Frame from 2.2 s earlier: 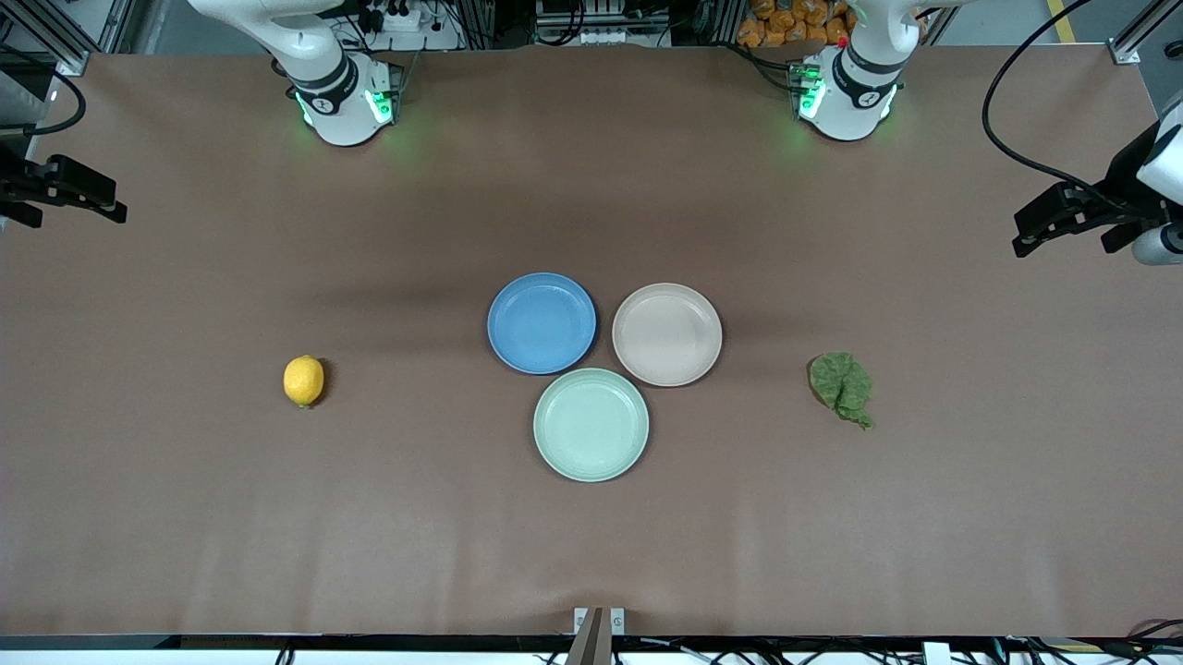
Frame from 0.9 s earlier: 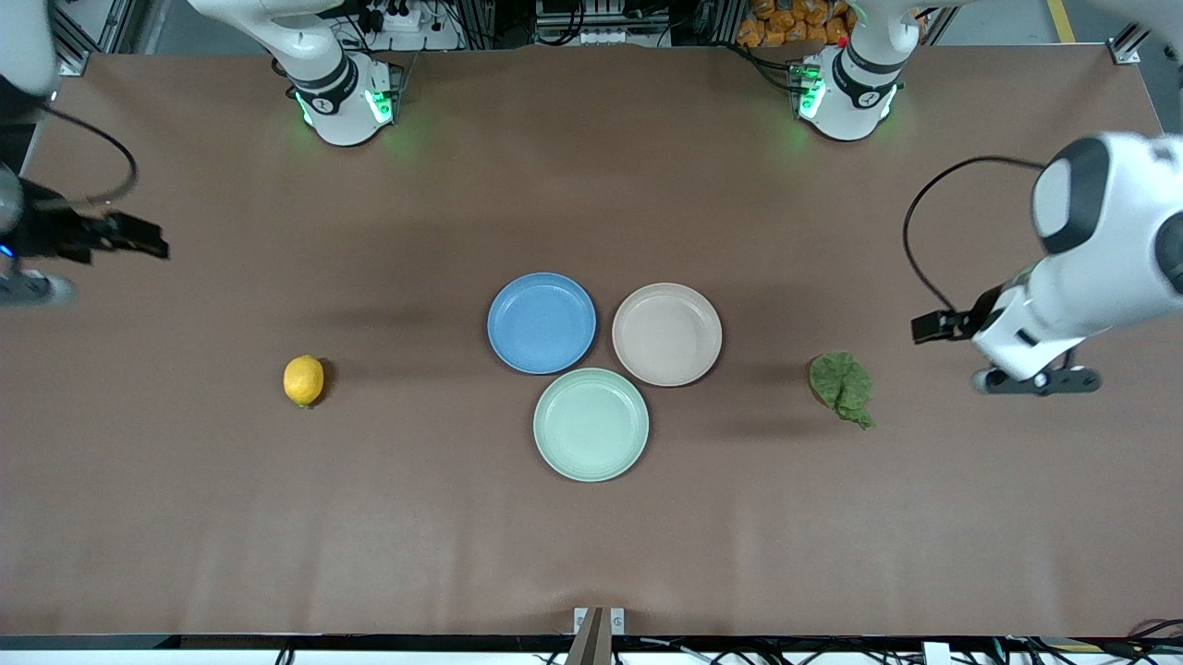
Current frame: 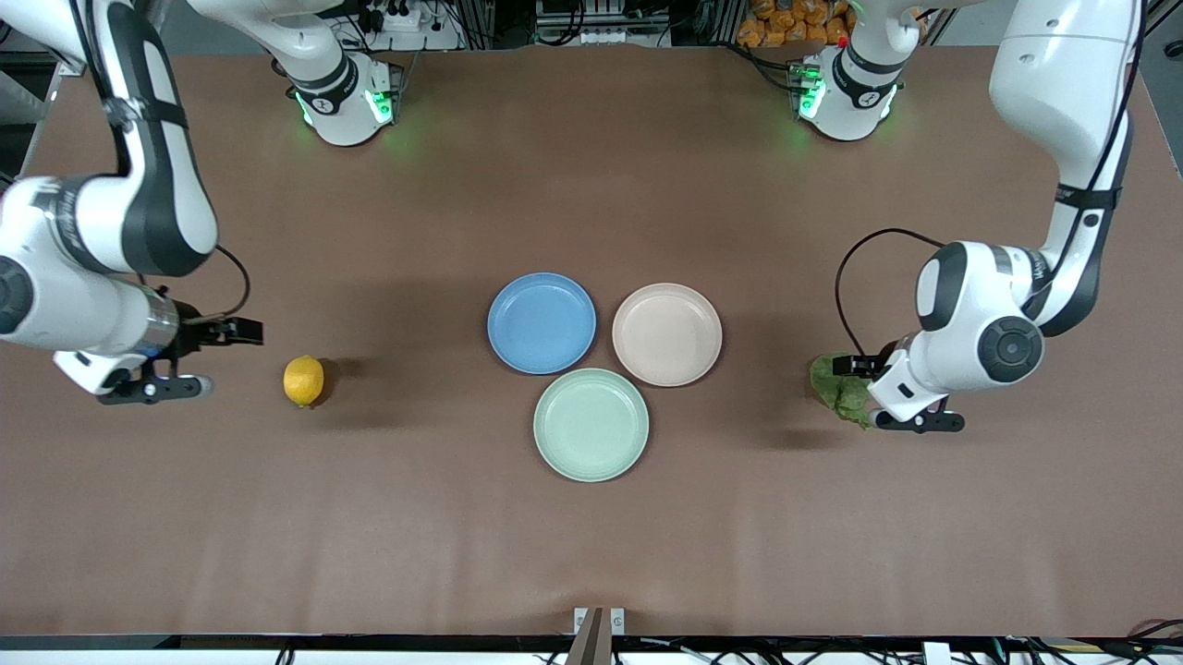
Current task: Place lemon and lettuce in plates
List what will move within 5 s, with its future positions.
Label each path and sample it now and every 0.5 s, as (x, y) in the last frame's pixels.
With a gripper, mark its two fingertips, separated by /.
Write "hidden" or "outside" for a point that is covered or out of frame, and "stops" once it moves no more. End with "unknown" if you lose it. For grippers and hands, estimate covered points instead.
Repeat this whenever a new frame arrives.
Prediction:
yellow lemon: (303, 381) (303, 381) (303, 381) (303, 381) (307, 381) (312, 382) (357, 380) (416, 364) (475, 344) (509, 335) (517, 336)
green lettuce leaf: (841, 388) (841, 388) (841, 388) (841, 388) (842, 389) (843, 390) (847, 395) (813, 388) (766, 376) (732, 366) (710, 358)
robot's left gripper: (841, 371)/(892, 372) (831, 379)/(877, 380) (829, 382)/(870, 382) (822, 388)/(863, 388) (826, 392)/(842, 392) (833, 393)/(835, 393) (838, 401)/(840, 401) (814, 395)/(816, 395) (765, 384)/(768, 383) (715, 365)/(717, 364) (687, 348)/(689, 347)
robot's right gripper: (201, 345)/(259, 339) (245, 371)/(297, 367) (268, 378)/(317, 374) (285, 382)/(332, 379) (299, 385)/(330, 383) (303, 384)/(332, 382) (335, 385)/(366, 381) (422, 367)/(453, 364) (476, 341)/(507, 338) (507, 340)/(536, 339) (518, 340)/(549, 339)

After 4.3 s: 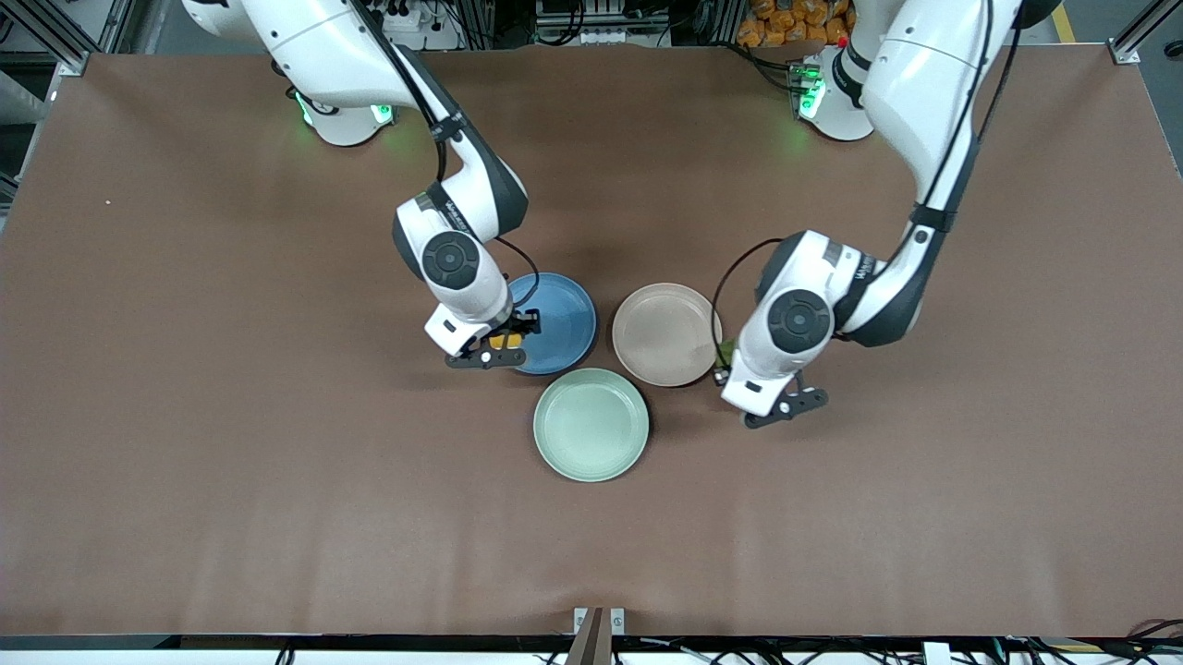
yellow lemon: (505, 334) (513, 336) (522, 337) stops
green lettuce leaf: (743, 369) (721, 362) (699, 354) (680, 347) stops
robot's left gripper: (740, 375)/(742, 374) (697, 355)/(699, 354) (679, 357)/(693, 348) (657, 375)/(699, 349) (703, 386)/(752, 357) (777, 391)/(836, 368) (856, 370)/(921, 352) (935, 315)/(1006, 298) (974, 271)/(1043, 257) (979, 248)/(1050, 239) (991, 240)/(1066, 235)
robot's right gripper: (493, 336)/(523, 334) (517, 341)/(545, 340) (510, 340)/(555, 339) (495, 342)/(544, 343) (424, 367)/(478, 361) (314, 386)/(372, 376) (195, 376)/(256, 367) (130, 328)/(196, 322) (87, 258)/(156, 251) (41, 218)/(115, 212) (26, 213)/(102, 208)

